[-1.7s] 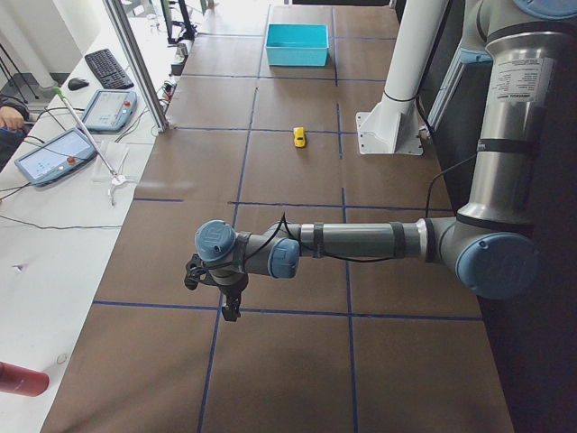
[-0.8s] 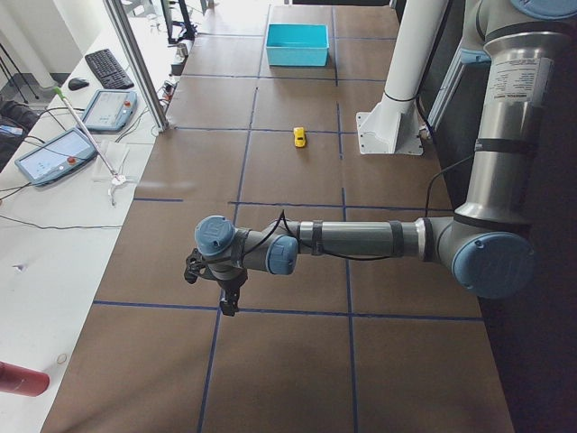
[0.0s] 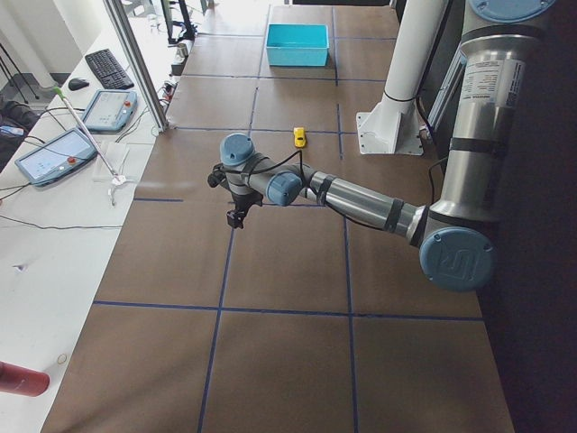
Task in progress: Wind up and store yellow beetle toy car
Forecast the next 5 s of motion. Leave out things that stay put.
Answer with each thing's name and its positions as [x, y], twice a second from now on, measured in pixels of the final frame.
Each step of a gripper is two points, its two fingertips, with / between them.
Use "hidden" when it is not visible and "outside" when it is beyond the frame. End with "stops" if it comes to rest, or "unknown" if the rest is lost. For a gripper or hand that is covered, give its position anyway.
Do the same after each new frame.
robot's left gripper: [240, 229]/[258, 208] [262, 169]/[282, 156] [288, 126]/[308, 117] [295, 106]/[315, 99] [295, 107]/[315, 106] [293, 111]/[313, 112] [292, 117]/[312, 119] [290, 123]/[310, 125] [289, 125]/[308, 127] stops

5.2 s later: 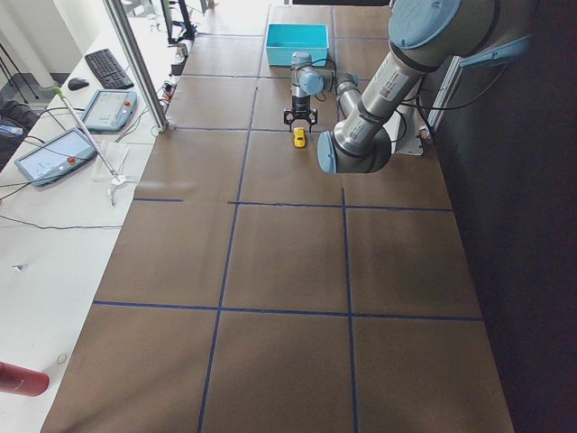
yellow beetle toy car: [299, 137] [299, 137] [296, 129] [292, 120] [290, 118] [289, 119] [288, 120] [287, 123] [286, 126] stops
robot's left gripper: [291, 132]/[309, 132] [294, 133]/[304, 133] [287, 123]/[298, 124] [285, 114]/[296, 115] [284, 113]/[295, 113] [284, 113]/[294, 113] [283, 114]/[294, 115] [282, 116]/[292, 117] [281, 119]/[292, 120] [281, 122]/[292, 122] [280, 124]/[291, 124]

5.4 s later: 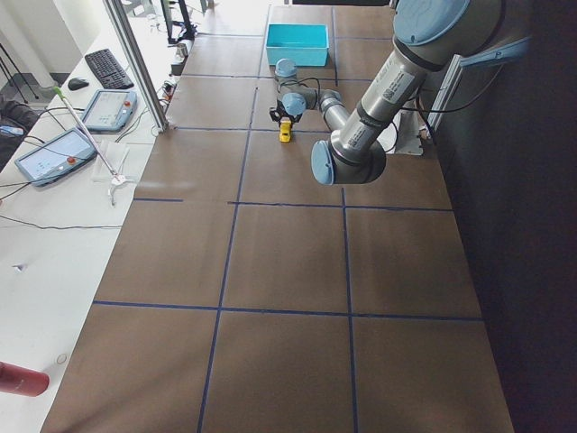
yellow beetle toy car: [285, 131] [285, 133] [285, 135] [286, 137] [287, 140] [287, 142] [287, 145] [288, 147] [289, 149] [290, 148] [295, 124]
robot's left gripper: [280, 126]/[291, 127] [280, 128]/[291, 128] [280, 130]/[291, 130] [282, 133]/[292, 133] [282, 135]/[292, 135] [282, 137]/[293, 137] [283, 141]/[294, 141] [284, 143]/[295, 143] [284, 144]/[295, 144] [283, 143]/[297, 143] [280, 142]/[300, 142]

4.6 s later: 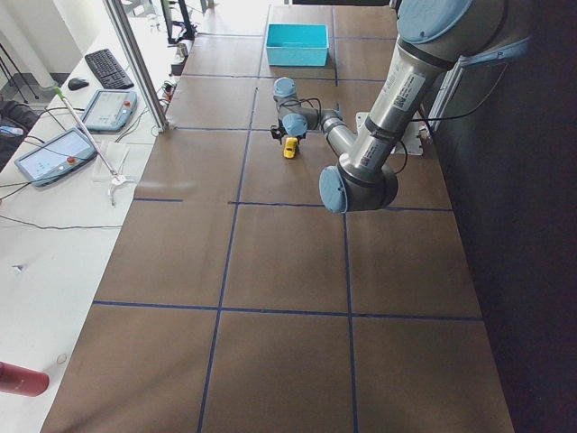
yellow beetle toy car: [290, 148] [296, 120] [302, 91] [307, 71] stops
robot's left gripper: [283, 143]/[297, 143] [280, 142]/[299, 142] [277, 143]/[297, 142] [273, 142]/[293, 141] [266, 145]/[287, 143] [253, 153]/[273, 145] [234, 189]/[253, 176] [237, 231]/[252, 212] [249, 282]/[260, 257] [268, 315]/[274, 284] [273, 319]/[277, 287]
robot's right gripper: [294, 1]/outside [294, 1]/outside [294, 1]/outside [294, 1]/outside [294, 1]/outside [294, 1]/outside [293, 1]/outside [292, 10]/[288, 2] [293, 20]/[286, 13] [296, 29]/[284, 23] [304, 47]/[289, 43]

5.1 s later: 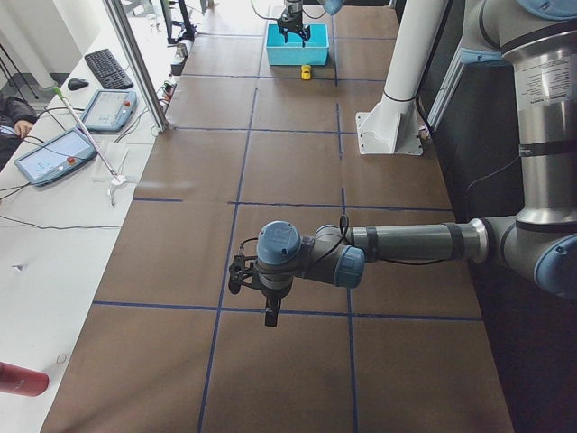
yellow beetle toy car: [307, 71] [307, 71] [307, 71] [307, 71] [307, 71] [306, 70] [305, 61] [305, 35] [304, 36] [303, 40] [302, 44]
robot's right gripper: [305, 50]/[289, 46] [311, 62]/[294, 60] [314, 68]/[297, 66] [315, 70]/[299, 68] [315, 73]/[299, 72] [312, 74]/[302, 74] [312, 58]/[304, 56] [311, 38]/[302, 37] [308, 41]/[300, 41] [308, 42]/[301, 42] [307, 46]/[300, 46]

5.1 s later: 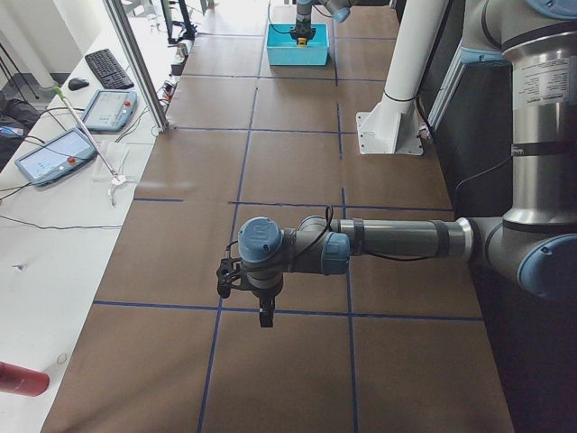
robot's right gripper: [307, 47]/[299, 47] [306, 49]/[299, 49] [307, 50]/[299, 50] [310, 50]/[297, 49] [309, 43]/[294, 42] [307, 21]/[293, 18] [310, 5]/outside outside outside stops

